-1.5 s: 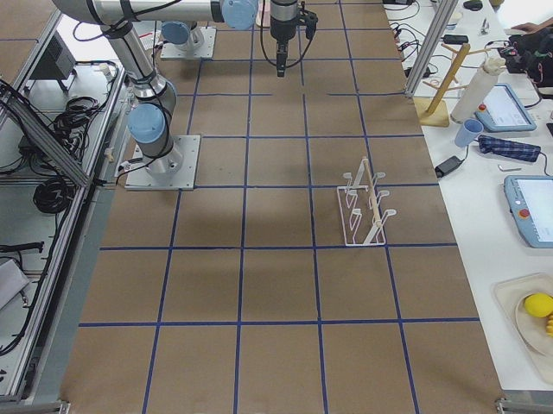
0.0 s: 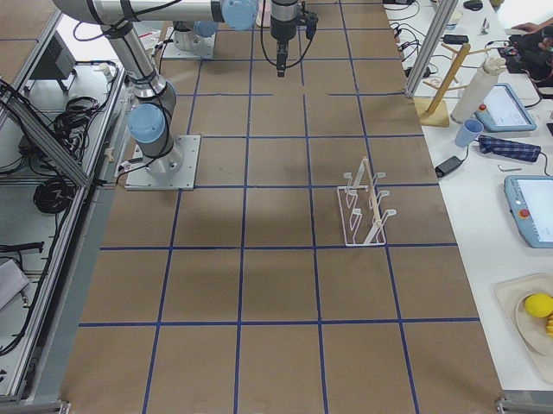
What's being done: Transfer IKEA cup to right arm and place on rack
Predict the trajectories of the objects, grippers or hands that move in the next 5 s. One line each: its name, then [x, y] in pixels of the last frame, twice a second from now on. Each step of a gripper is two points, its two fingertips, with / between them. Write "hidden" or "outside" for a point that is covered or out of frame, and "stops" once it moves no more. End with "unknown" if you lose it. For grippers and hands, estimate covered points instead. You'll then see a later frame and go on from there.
robot's right gripper: [283, 60]/[281, 77] [283, 59]/[281, 77] [283, 59]/[281, 77] [282, 58]/[281, 76] [283, 54]/[282, 73] [284, 21]/[283, 45] outside/[288, 10] outside outside/[296, 1] stops

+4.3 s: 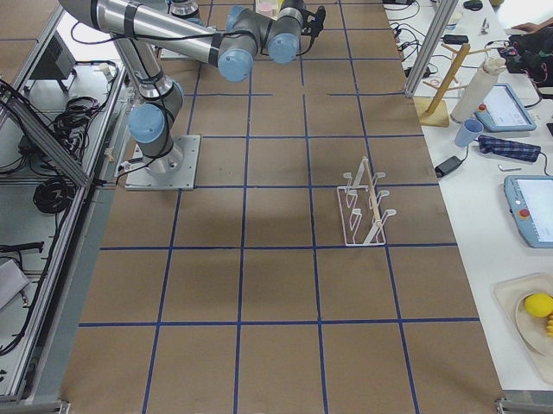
robot's left gripper: outside outside outside outside outside outside outside outside outside outside [292, 1]/outside
robot's right gripper: outside/[296, 3] outside/[297, 2] outside/[299, 1] outside outside outside outside outside outside outside [316, 4]/[306, 24]

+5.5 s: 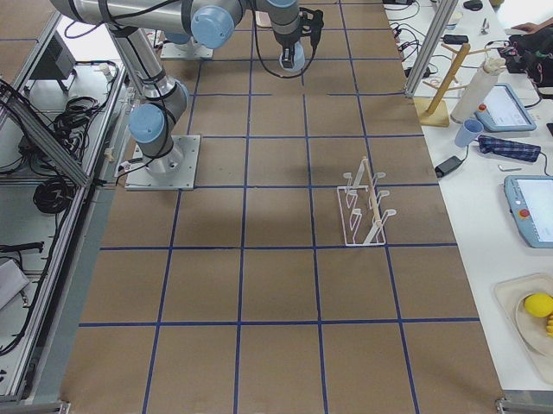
light blue cup: [292, 58] [305, 89] [318, 121] [328, 143] [336, 156] [342, 166] [345, 171] [347, 174] [345, 177] [344, 179] [343, 181]
robot's right gripper: [294, 47]/[291, 66] [296, 82]/[301, 97] [318, 113]/[325, 126] [328, 137]/[334, 150] [336, 148]/[342, 161] [340, 155]/[347, 169] [344, 160]/[351, 173] [345, 163]/[351, 177] [344, 167]/[350, 180] [343, 170]/[349, 184] [342, 173]/[348, 187]

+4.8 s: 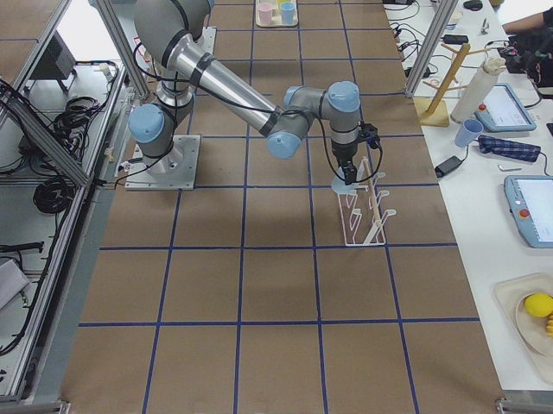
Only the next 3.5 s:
robot's right gripper: [343, 172]/[349, 186] [342, 173]/[348, 188] [341, 166]/[349, 185] [323, 137]/[327, 157] [300, 89]/[300, 107] [282, 60]/[282, 78] [274, 56]/[274, 73] [271, 58]/[271, 76]

